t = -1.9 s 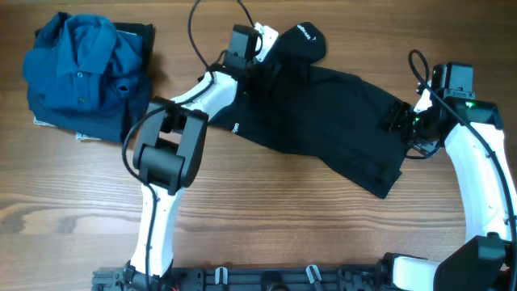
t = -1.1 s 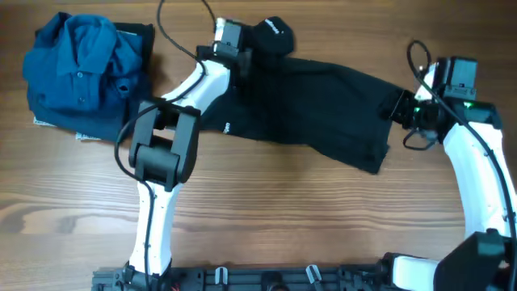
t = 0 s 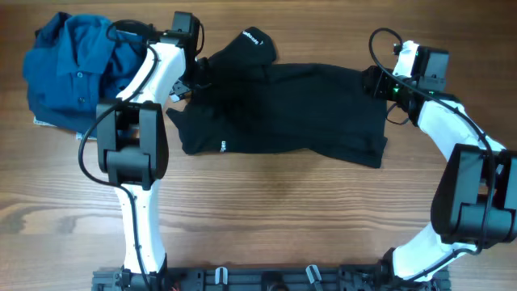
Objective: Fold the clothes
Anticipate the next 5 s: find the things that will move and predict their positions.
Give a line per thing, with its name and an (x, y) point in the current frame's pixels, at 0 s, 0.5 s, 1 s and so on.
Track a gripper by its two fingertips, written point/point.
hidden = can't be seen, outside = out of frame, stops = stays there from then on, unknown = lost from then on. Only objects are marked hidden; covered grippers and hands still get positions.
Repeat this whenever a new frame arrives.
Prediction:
robot's left gripper: (188, 98)/(220, 86) (203, 65)/(236, 62) (218, 0)/(254, 5) (239, 34)/(269, 46) (250, 43)/(257, 47) (241, 37)/(242, 37) (237, 13)/(237, 13) (237, 14)/(237, 14) (236, 16)/(237, 16) (235, 15)/(235, 15) (228, 32)/(228, 32)
robot's right gripper: (363, 75)/(391, 81) (357, 81)/(385, 86) (369, 42)/(403, 47) (369, 48)/(404, 53) (370, 54)/(403, 59) (370, 53)/(403, 57) (364, 62)/(391, 66) (366, 79)/(388, 83) (370, 78)/(386, 81) (379, 78)/(379, 78) (397, 63)/(397, 63)

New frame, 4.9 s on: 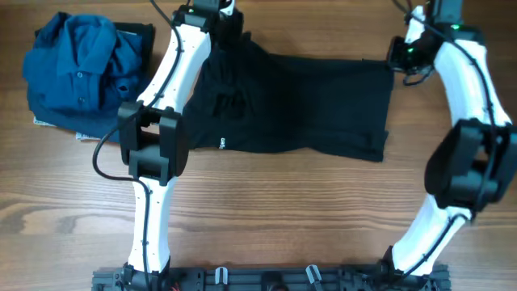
black shirt with white logos: (281, 100) (279, 106) (278, 116) (278, 120) (277, 122) (277, 122) (277, 122) (277, 122) (277, 122) (281, 121) (291, 120)
robot's left gripper: (230, 27)/(230, 27) (214, 39)/(215, 39) (207, 69)/(208, 69) (200, 87)/(212, 89) (188, 99)/(222, 103) (176, 63)/(218, 66) stops
robot's right gripper: (393, 62)/(393, 62) (402, 87)/(402, 87) (396, 105)/(396, 105) (387, 108)/(396, 113) (378, 113)/(395, 121) (361, 132)/(380, 140) (364, 127)/(385, 135) (369, 106)/(392, 113) (369, 124)/(391, 131) (377, 127)/(377, 127) (423, 113)/(423, 113)

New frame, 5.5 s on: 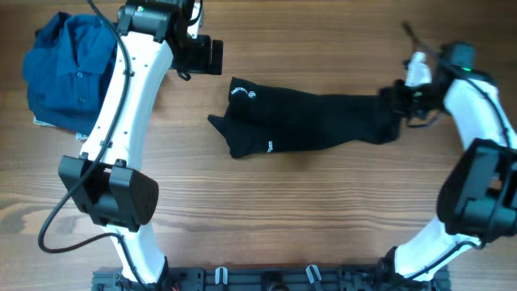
black shirt with white logos: (300, 119) (288, 119) stops
robot's left gripper: (174, 63)/(216, 66) (174, 61)/(216, 64) (174, 60)/(217, 63) (176, 60)/(218, 62) (176, 60)/(218, 62) (176, 60)/(218, 62) (176, 60)/(218, 62) (182, 62)/(224, 64) (209, 105)/(239, 103) (216, 121)/(238, 120) (203, 116)/(226, 115)
robot's right gripper: (382, 105)/(383, 105) (324, 109)/(325, 109) (302, 117)/(334, 119) (324, 105)/(341, 107) (336, 122)/(348, 124) (340, 120)/(341, 120) (291, 132)/(303, 132) (301, 106)/(337, 111) (332, 101)/(368, 108) stops

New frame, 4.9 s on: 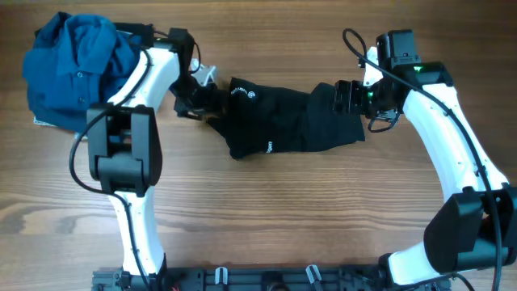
black shirt with white logos: (287, 119) (287, 119) (289, 118) (281, 107) (283, 104) (292, 108) stops
robot's left gripper: (204, 118)/(228, 116) (226, 123)/(241, 121) (234, 119)/(234, 119) (218, 86)/(218, 86) (285, 91)/(285, 91) (303, 101)/(330, 118) (290, 81)/(322, 93) (241, 60)/(276, 64) (235, 62)/(269, 65) (231, 64)/(265, 69) (235, 70)/(270, 75)
robot's right gripper: (332, 105)/(369, 111) (332, 105)/(369, 111) (332, 107)/(369, 113) (331, 105)/(367, 112) (330, 101)/(367, 107) (374, 72)/(416, 80) (380, 74)/(421, 85) (346, 80)/(379, 90) (315, 100)/(342, 106) (323, 107)/(352, 114) (342, 47)/(378, 58)

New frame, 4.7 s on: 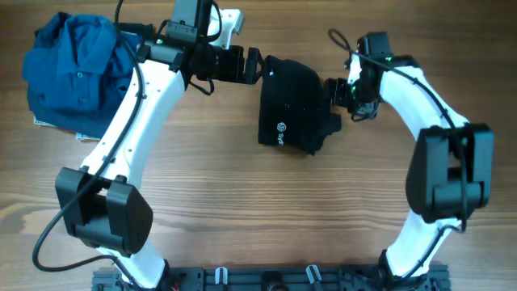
robot's left gripper: (230, 65)/(265, 69) (252, 77)/(286, 85) (277, 89)/(308, 107) (242, 81)/(278, 82) (206, 57)/(250, 62) (201, 56)/(246, 61) (199, 52)/(245, 57) (196, 49)/(242, 54) (197, 50)/(243, 55) (197, 50)/(243, 55) (201, 53)/(245, 57)
robot's right gripper: (321, 100)/(352, 109) (371, 49)/(407, 64) (399, 56)/(434, 75) (399, 58)/(434, 78) (409, 53)/(448, 73) (406, 62)/(445, 80) (365, 102)/(378, 107) (332, 133)/(332, 134) (337, 130)/(337, 130) (339, 114)/(339, 114) (295, 141)/(295, 141)

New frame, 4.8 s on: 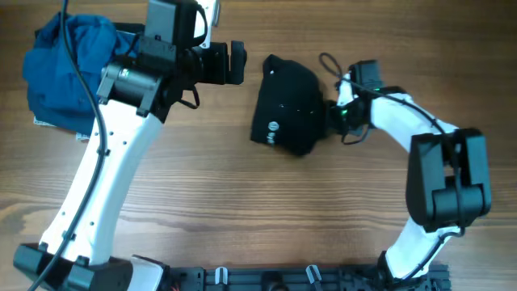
black shirt with white logos: (290, 107) (283, 105) (275, 103) (272, 108) (271, 109) (271, 108) (260, 86) (199, 53) (87, 55) (57, 60) (74, 58)
robot's left gripper: (200, 51)/(244, 56) (197, 54)/(242, 58) (226, 89)/(266, 102) (264, 121)/(288, 149) (266, 115)/(285, 144) (274, 122)/(282, 133) (268, 110)/(270, 112) (171, 21)/(174, 20) (49, 14)/(50, 11) (21, 57)/(20, 53) (55, 56)/(54, 53)
robot's right gripper: (322, 126)/(322, 126) (290, 140)/(290, 140) (353, 66)/(374, 78) (368, 71)/(390, 83) (368, 72)/(390, 83) (368, 73)/(390, 85) (368, 73)/(390, 85) (367, 74)/(390, 86) (366, 79)/(389, 91) (366, 82)/(388, 94) (363, 83)/(385, 96)

